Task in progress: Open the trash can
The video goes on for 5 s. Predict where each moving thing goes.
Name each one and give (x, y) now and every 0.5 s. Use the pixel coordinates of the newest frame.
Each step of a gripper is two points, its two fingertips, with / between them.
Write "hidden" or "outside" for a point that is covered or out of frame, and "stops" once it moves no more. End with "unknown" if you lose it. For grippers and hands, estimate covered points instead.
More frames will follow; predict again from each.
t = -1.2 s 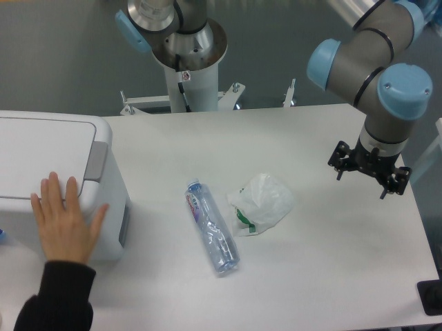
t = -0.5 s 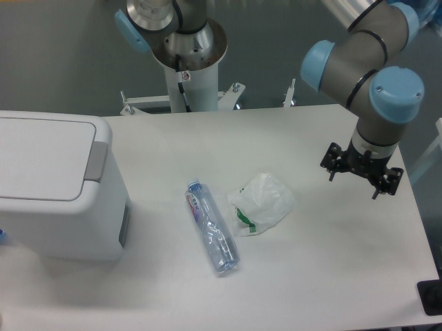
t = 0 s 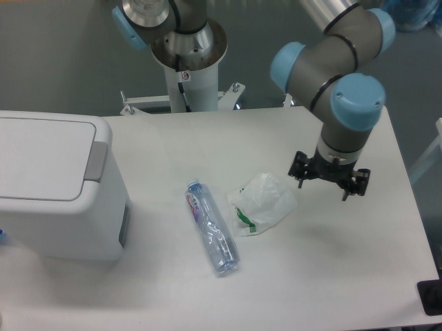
gripper: (347, 198)/(306, 187) (313, 203)/(269, 197) (269, 185)/(223, 181) (216, 188)/(169, 183) (187, 173)/(138, 164) (171, 174)/(122, 163) (151, 171)/(103, 158) (151, 175)/(103, 162) (152, 178)/(105, 165) (153, 179)/(104, 166) (211, 184)/(160, 175)

